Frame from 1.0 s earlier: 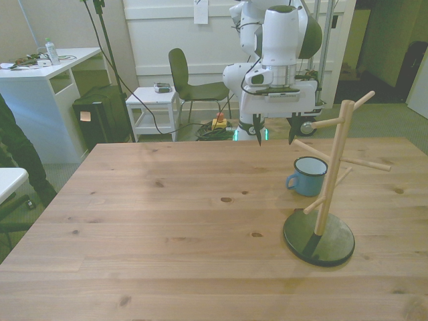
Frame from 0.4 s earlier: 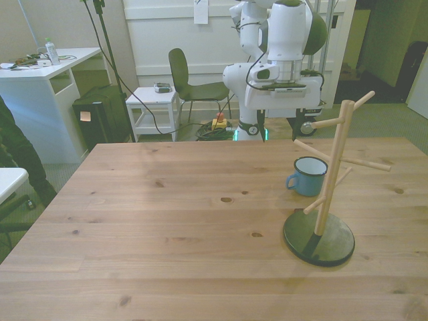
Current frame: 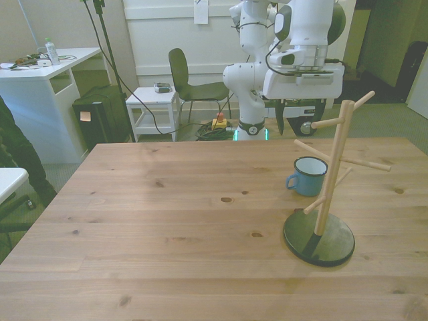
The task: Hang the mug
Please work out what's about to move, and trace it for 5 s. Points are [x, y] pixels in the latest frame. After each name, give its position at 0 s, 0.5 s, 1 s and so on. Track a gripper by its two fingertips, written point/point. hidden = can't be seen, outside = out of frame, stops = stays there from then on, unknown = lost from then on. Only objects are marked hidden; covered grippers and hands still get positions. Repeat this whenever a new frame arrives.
blue mug: [308, 177] [308, 177] [308, 177] [308, 177] [308, 177] [308, 177] [309, 177] [308, 173] [295, 154] [279, 127] [265, 105]
robot gripper: [282, 135]/[312, 134] [297, 147]/[328, 146] [307, 160]/[338, 159] [316, 171]/[344, 169] [316, 178]/[343, 177] [318, 180]/[336, 180] [322, 181]/[328, 181] [319, 177]/[323, 178] [305, 157]/[309, 158] [291, 128]/[295, 129] [279, 105]/[284, 106]

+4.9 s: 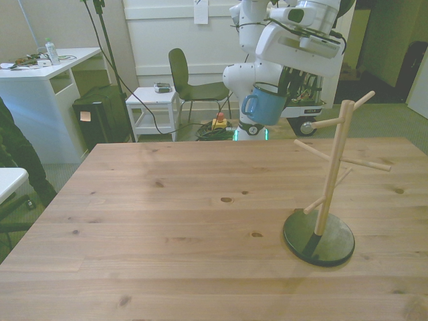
blue mug: [265, 104] [264, 107] [272, 112] [285, 116] [296, 123] [304, 126] [311, 132] [317, 138] [313, 148] [307, 160] [301, 171]
robot gripper: [279, 104]/[284, 106] [279, 108]/[284, 109] [287, 113]/[292, 114] [299, 118]/[304, 119] [310, 124]/[314, 126] [317, 128]/[322, 130] [322, 131]/[332, 134] [325, 134]/[344, 138] [320, 137]/[340, 141] [314, 140]/[332, 143] [308, 144]/[323, 146]

